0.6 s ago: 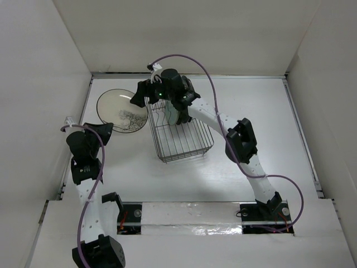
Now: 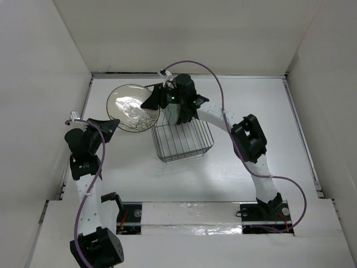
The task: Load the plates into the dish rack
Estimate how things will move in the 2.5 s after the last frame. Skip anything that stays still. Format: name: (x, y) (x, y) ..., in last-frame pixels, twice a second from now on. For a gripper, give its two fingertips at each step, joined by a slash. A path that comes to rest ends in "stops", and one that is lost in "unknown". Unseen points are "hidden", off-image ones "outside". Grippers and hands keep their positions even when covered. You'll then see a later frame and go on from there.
cream plate with tree pattern: (133, 108) (136, 107) (165, 85) (166, 89) (162, 97) (160, 104)
robot's left gripper: (118, 120)/(119, 119) (117, 118)/(122, 111) (110, 117)/(117, 109) (117, 123)/(123, 115) stops
robot's right gripper: (141, 108)/(145, 106) (148, 100)/(148, 100) (174, 84)/(175, 83) (173, 87)/(173, 86) (167, 95)/(167, 95) (158, 105)/(171, 103)

